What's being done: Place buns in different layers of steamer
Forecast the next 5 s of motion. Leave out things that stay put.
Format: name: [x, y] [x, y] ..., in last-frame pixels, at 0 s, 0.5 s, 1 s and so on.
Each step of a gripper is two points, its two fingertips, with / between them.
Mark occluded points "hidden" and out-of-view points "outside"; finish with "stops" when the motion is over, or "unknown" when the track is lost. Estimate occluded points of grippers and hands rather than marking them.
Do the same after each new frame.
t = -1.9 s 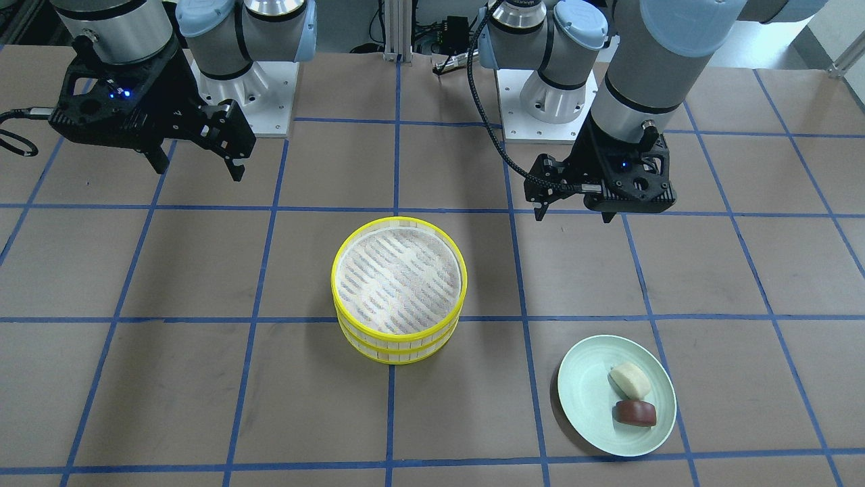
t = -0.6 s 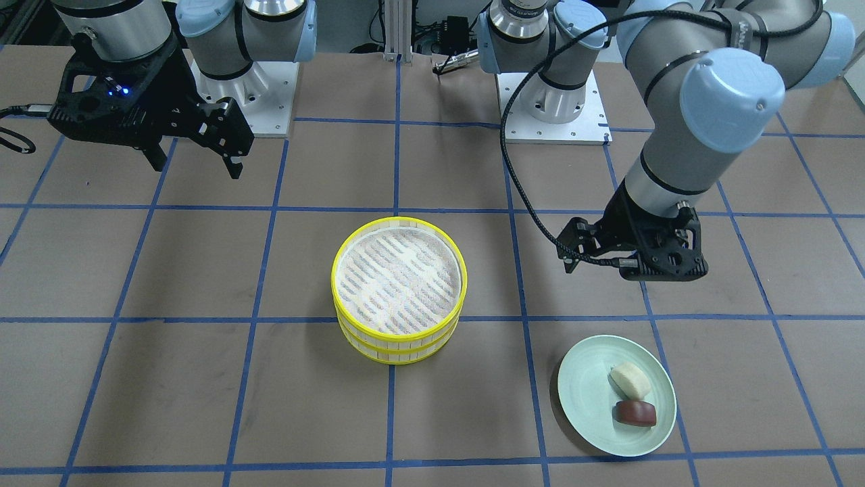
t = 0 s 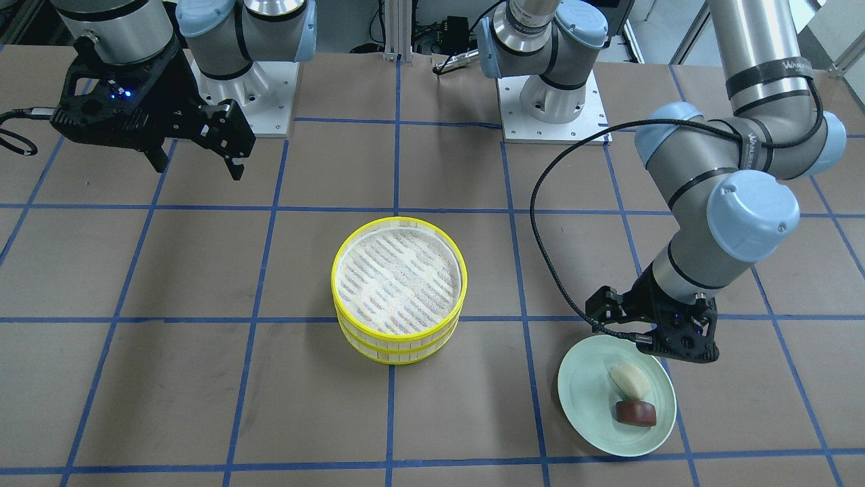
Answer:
white bun: [630, 379] [630, 379] [630, 379] [630, 379] [630, 379] [629, 378] [629, 378] [619, 363] [596, 342] [577, 324] [568, 312]
robot's left gripper: [651, 338]/[596, 328] [664, 367]/[611, 346] [670, 385]/[619, 360] [666, 398]/[616, 373] [658, 399]/[614, 377] [639, 395]/[621, 386] [631, 390]/[626, 387] [631, 370]/[625, 368] [607, 348]/[602, 346] [573, 331]/[568, 329] [564, 317]/[558, 315]
robot's right gripper: [237, 176]/[167, 169] [238, 178]/[169, 170] [239, 178]/[169, 171] [239, 178]/[170, 171] [239, 177]/[170, 170] [239, 177]/[170, 169] [241, 179]/[172, 172] [287, 235]/[222, 229] [326, 281]/[268, 274] [352, 287]/[299, 280] [357, 287]/[308, 280]

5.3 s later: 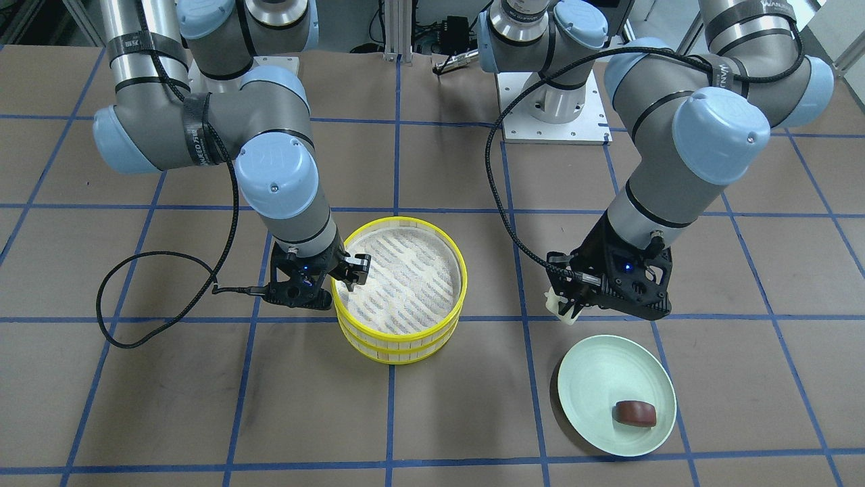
white bun: [562, 304] [565, 303] [567, 302] [568, 301] [566, 299] [564, 297] [523, 298] [482, 301] [458, 306] [434, 312] [425, 315]
yellow-rimmed steamer layer: [399, 283] [391, 277] [383, 272] [366, 255] [328, 209] [290, 163] [281, 151] stops
robot's left gripper: [567, 313]/[562, 311] [572, 310]/[566, 309] [574, 309]/[569, 308] [577, 307]/[571, 306] [584, 307]/[578, 305] [575, 305]/[569, 304] [538, 303]/[532, 302] [476, 306]/[471, 304] [431, 318]/[426, 317] [424, 314]/[416, 313] [447, 311]/[397, 302]
robot's right gripper: [353, 285]/[313, 280] [338, 283]/[330, 283] [332, 278]/[328, 277] [294, 248]/[288, 247] [232, 198]/[226, 198] [205, 149]/[199, 149] [201, 140]/[194, 140] stops

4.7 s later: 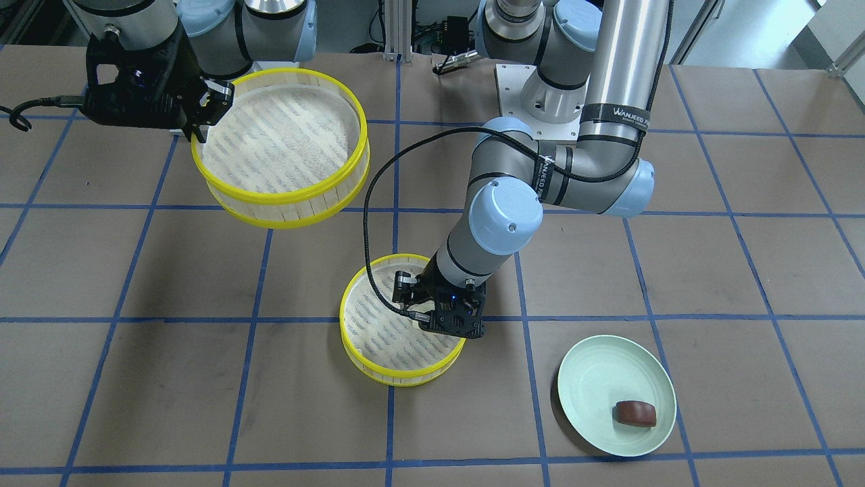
yellow-rimmed steamer layer: [281, 147] [282, 148] [283, 148] [286, 154] [295, 173] [304, 192] [332, 222] [364, 255] [396, 287] [403, 299] [404, 303]
robot's left gripper: [433, 314]/[405, 309] [460, 307]/[407, 298] [547, 321]/[490, 310] [601, 338]/[545, 325] [629, 360]/[574, 351] [651, 380]/[598, 370] [657, 385]/[604, 369] [666, 404]/[612, 390] [661, 416]/[608, 404] [653, 417]/[606, 406] [637, 412]/[624, 409]
robot's right gripper: [202, 139]/[196, 138] [203, 139]/[197, 139] [204, 140]/[198, 140] [205, 141]/[199, 141] [206, 152]/[200, 151] [222, 182]/[216, 182] [276, 238]/[270, 238] [318, 276]/[313, 276] [331, 288]/[326, 288] [333, 295]/[328, 295] [335, 297]/[330, 297]

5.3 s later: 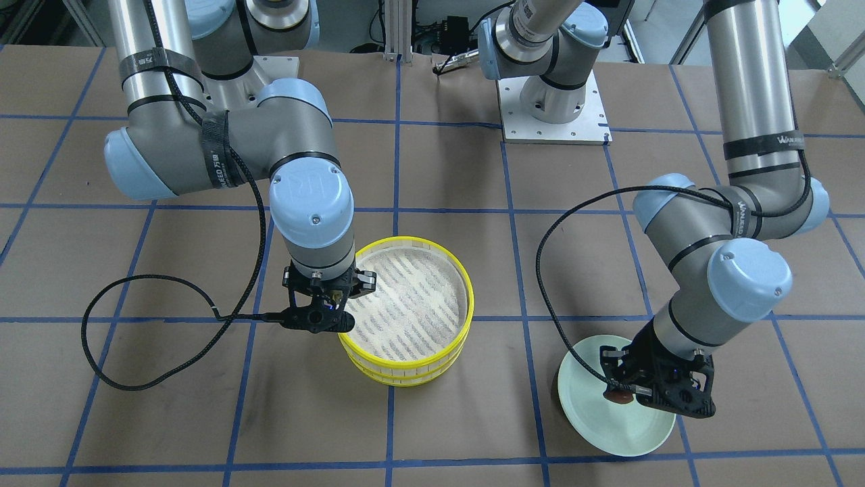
brown bun: [620, 392] [607, 377] [594, 362] [583, 352] [581, 352] [578, 351] [519, 326] [447, 296] [421, 281] [428, 277] [435, 273]
robot's left gripper: [625, 392]/[613, 389] [593, 357]/[585, 355] [588, 350]/[580, 347] [585, 348]/[578, 346] [584, 348]/[576, 346] [583, 348]/[575, 346] [541, 326]/[533, 324] [447, 287]/[439, 286] [405, 279]/[397, 277] [432, 283]/[384, 271] [443, 278]/[388, 265]
robot's right gripper: [336, 297]/[331, 297] [340, 296]/[335, 296] [340, 293]/[335, 293] [339, 293]/[334, 293] [339, 294]/[334, 293] [352, 295]/[321, 292] [350, 283]/[291, 276] [259, 212]/[191, 202] [196, 160]/[125, 152] stops

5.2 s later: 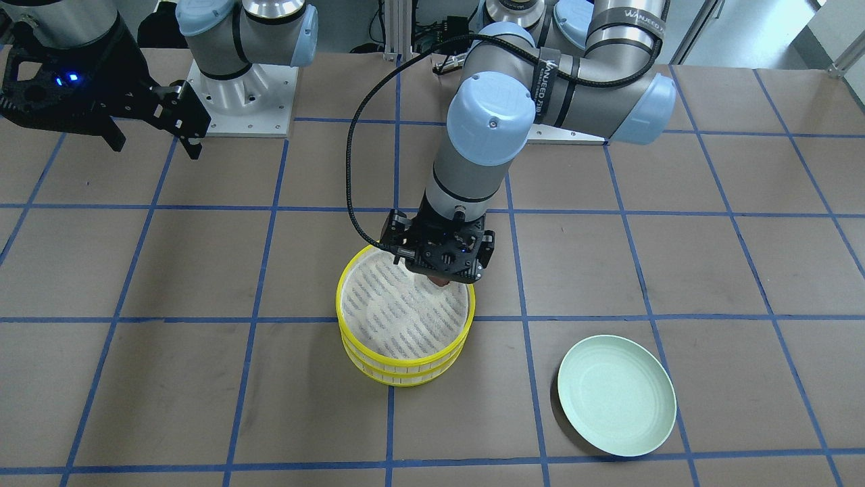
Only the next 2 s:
robot's left gripper: [454, 272]/[399, 260] [528, 269]/[469, 258] [593, 218]/[530, 209] [620, 188]/[555, 183] [612, 187]/[549, 181]

